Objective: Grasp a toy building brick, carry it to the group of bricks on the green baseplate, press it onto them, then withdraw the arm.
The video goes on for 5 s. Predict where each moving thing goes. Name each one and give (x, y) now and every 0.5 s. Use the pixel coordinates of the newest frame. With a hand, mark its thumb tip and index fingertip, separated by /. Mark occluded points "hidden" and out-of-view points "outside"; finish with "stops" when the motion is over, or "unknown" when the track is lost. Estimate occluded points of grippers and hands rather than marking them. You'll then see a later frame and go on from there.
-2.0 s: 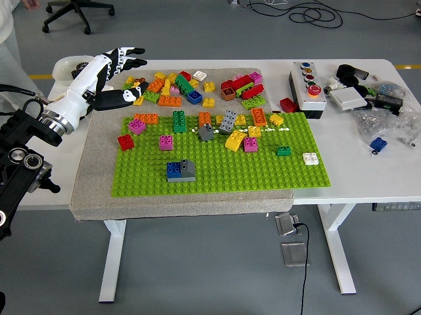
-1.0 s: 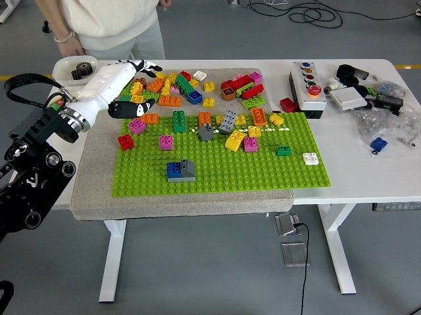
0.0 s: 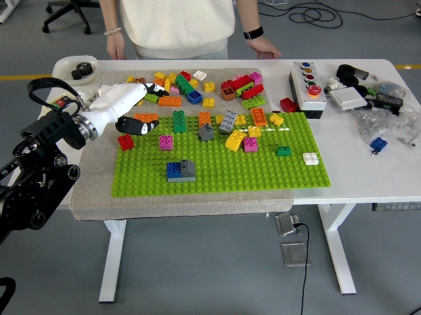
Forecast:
white and black robot hand: (158, 122)/(168, 94) (158, 144)/(171, 114) (159, 148)/(171, 119) (163, 151)/(172, 123) (164, 154)/(173, 127) (163, 155)/(171, 127) (162, 156)/(169, 131) (166, 153)/(172, 130) (168, 152)/(174, 129) (165, 155)/(170, 132) (166, 153)/(169, 133)
human hand with bead bracelet on the left: (124, 58)/(121, 64) (123, 58)/(114, 63) stops
human hand with black watch on the right: (259, 58)/(273, 60) (268, 61)/(287, 65) stops

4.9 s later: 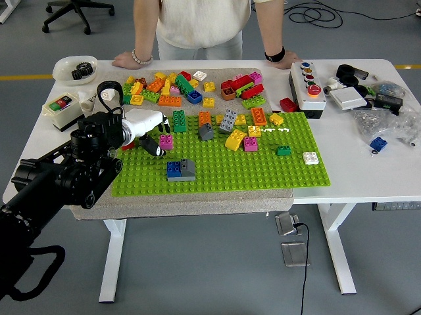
pink square brick: (166, 142) (166, 142) (166, 142) (167, 141) (169, 137) (172, 131) (171, 126) (169, 122) (166, 121) (162, 126) (158, 135)
white and black robot hand: (166, 154)/(170, 133) (165, 152)/(168, 134) (166, 149)/(167, 134) (167, 147)/(168, 132) (169, 144)/(169, 129) (172, 137)/(172, 123) (171, 132)/(171, 118) (169, 129)/(169, 114) (166, 129)/(166, 113) (162, 134)/(161, 118) (159, 143)/(158, 126)

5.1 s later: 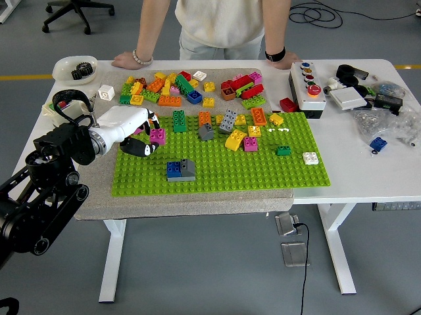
pink square brick: (157, 136) (162, 147) (166, 157) (170, 161) (171, 164) stops
white and black robot hand: (158, 144)/(158, 128) (162, 155)/(162, 138) (166, 165)/(166, 148) (169, 169)/(170, 152) (171, 172)/(171, 155) stops

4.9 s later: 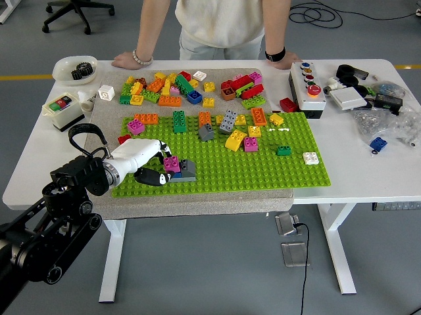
white and black robot hand: (173, 173)/(170, 157) (173, 173)/(170, 157) (173, 175)/(172, 155) (174, 175)/(175, 150) (173, 175)/(175, 141) (168, 174)/(171, 140) (158, 172)/(166, 138) (155, 170)/(167, 136) (161, 167)/(171, 131) (165, 166)/(174, 128) (165, 165)/(174, 127)

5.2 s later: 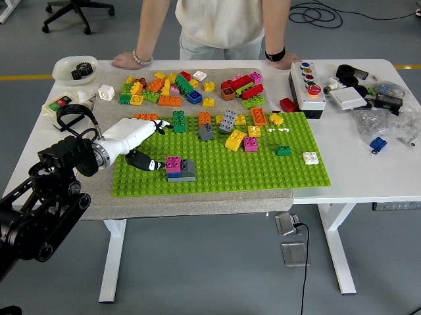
white and black robot hand: (166, 165)/(173, 127) (155, 155)/(159, 117) (157, 161)/(154, 144) (183, 180)/(170, 156) (185, 183)/(174, 157) (185, 185)/(173, 160) (185, 187)/(174, 162) (186, 189)/(176, 164) (187, 188)/(176, 164) (187, 181)/(175, 157) (186, 161)/(172, 135)
human hand with bead bracelet on the left: (123, 58)/(111, 63) (123, 58)/(111, 63) (123, 58)/(111, 63) (123, 58)/(111, 63) (123, 58)/(111, 63) (123, 58)/(111, 63) (123, 58)/(112, 63) (124, 58)/(112, 63) (124, 58)/(112, 63) (126, 58)/(113, 63) (150, 65)/(138, 70)

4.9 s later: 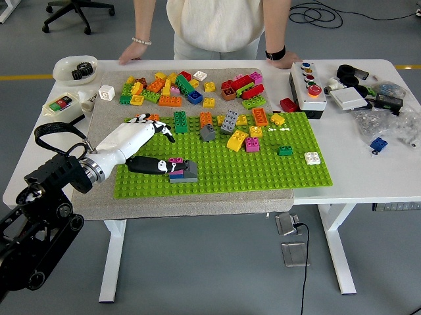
dark gray sloped brick: (207, 133) (207, 133) (184, 141) (176, 156) (175, 150) stops
white and black robot hand: (188, 166)/(174, 142) (178, 142)/(166, 108) (161, 137)/(153, 102) (148, 127)/(145, 98) (146, 125)/(144, 98) (143, 122)/(142, 97) (138, 118)/(141, 96) (140, 123)/(146, 101) (147, 129)/(155, 103) (156, 120)/(163, 95) (158, 110)/(168, 104)
human hand with bead bracelet on the left: (138, 58)/(122, 63) (196, 93)/(203, 99) (181, 129)/(180, 140) (175, 147)/(175, 161) (174, 141)/(175, 155) (175, 138)/(174, 151) (174, 118)/(177, 125) (174, 61)/(173, 66) (137, 57)/(124, 60) (135, 57)/(123, 60) (139, 46)/(135, 51)

